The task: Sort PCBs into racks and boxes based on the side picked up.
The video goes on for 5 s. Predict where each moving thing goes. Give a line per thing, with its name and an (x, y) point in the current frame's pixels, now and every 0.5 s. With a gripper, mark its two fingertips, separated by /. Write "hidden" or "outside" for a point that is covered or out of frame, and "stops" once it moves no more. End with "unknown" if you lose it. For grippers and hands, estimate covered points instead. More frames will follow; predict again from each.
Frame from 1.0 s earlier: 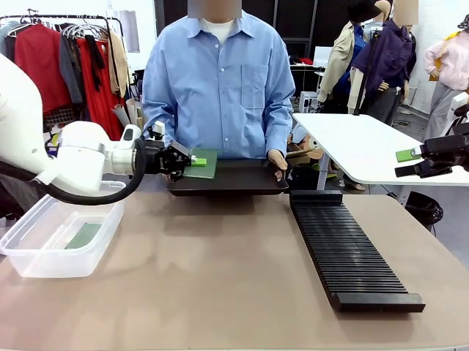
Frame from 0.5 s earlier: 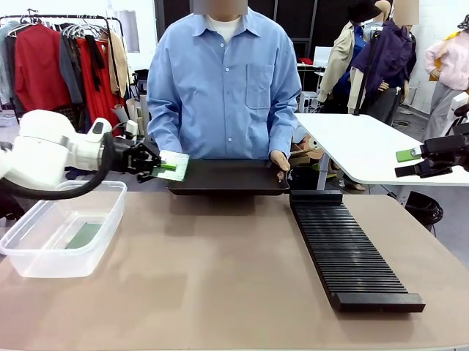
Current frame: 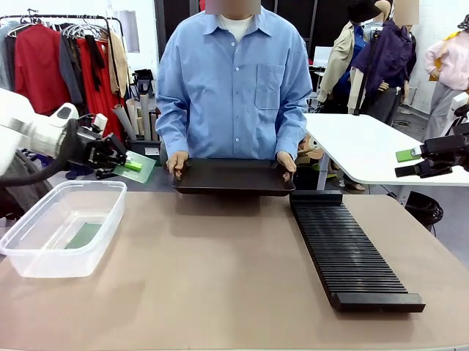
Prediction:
green circuit board: (135, 167) (108, 169) (81, 178) (81, 191) (81, 203) (84, 214) (87, 221) (87, 226) (85, 230) (84, 236) (84, 236)
robot's left gripper: (139, 170)/(139, 171) (114, 172)/(114, 173) (87, 182)/(86, 183) (87, 192)/(86, 192) (86, 206)/(85, 206) (87, 217)/(86, 218) (94, 226)/(93, 226) (98, 227)/(89, 230) (96, 216)/(73, 223) (95, 207)/(65, 214) (95, 208)/(65, 214)

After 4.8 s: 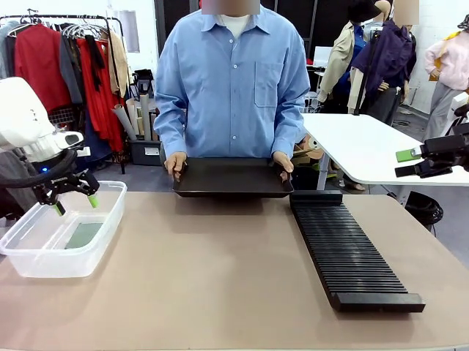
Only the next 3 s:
robot's left gripper: (95, 207)/(65, 214) (95, 208)/(65, 215) (95, 208)/(65, 215) (101, 188)/(74, 199) (105, 158)/(89, 175) (100, 144)/(95, 165) (100, 145)/(95, 165)

